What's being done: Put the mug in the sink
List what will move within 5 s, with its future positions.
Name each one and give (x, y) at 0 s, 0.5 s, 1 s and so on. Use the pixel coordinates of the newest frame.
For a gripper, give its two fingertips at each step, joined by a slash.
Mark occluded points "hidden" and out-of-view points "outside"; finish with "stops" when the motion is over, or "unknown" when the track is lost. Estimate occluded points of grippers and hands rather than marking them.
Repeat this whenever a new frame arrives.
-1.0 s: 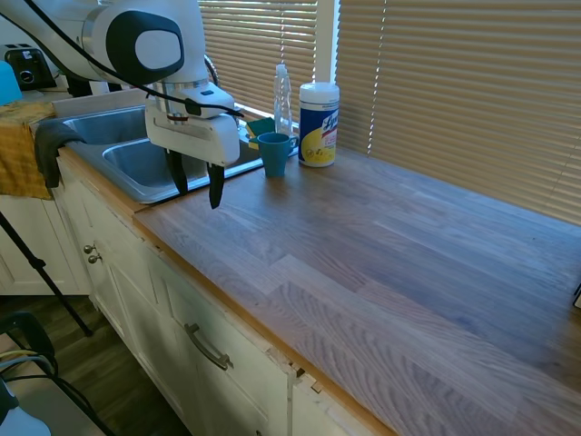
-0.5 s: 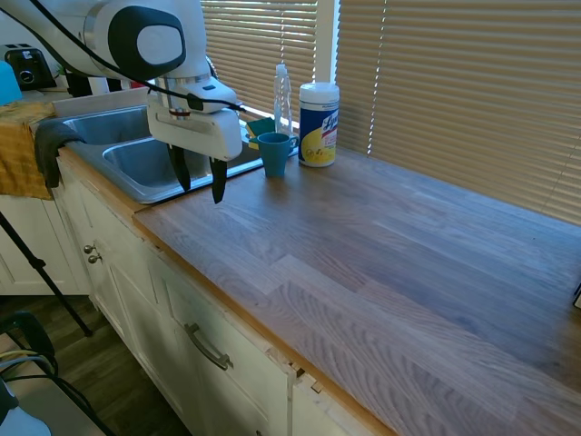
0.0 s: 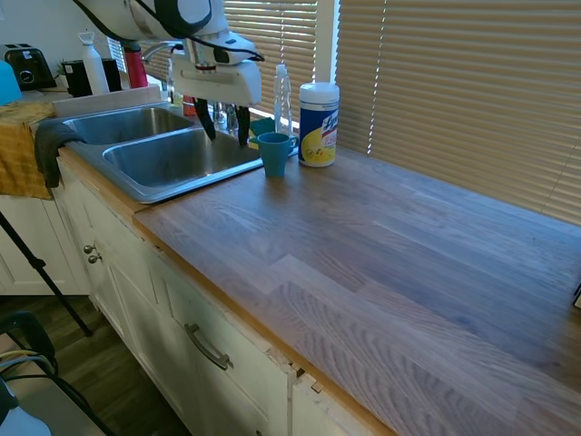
teal mug: (275, 154) (275, 154) (275, 154) (275, 154) (274, 154) (271, 153) (250, 141) (224, 138) (217, 167) hidden hidden
gripper: (244, 146)/(215, 139) (257, 128)/(231, 123) (271, 151)/(247, 146) (273, 158)/(250, 152) (269, 160)/(255, 156) (265, 159)/(260, 158) (246, 137)/(246, 137) (207, 137)/(207, 137) (208, 173)/(208, 173) (201, 189)/(201, 189) (203, 186)/(202, 186)

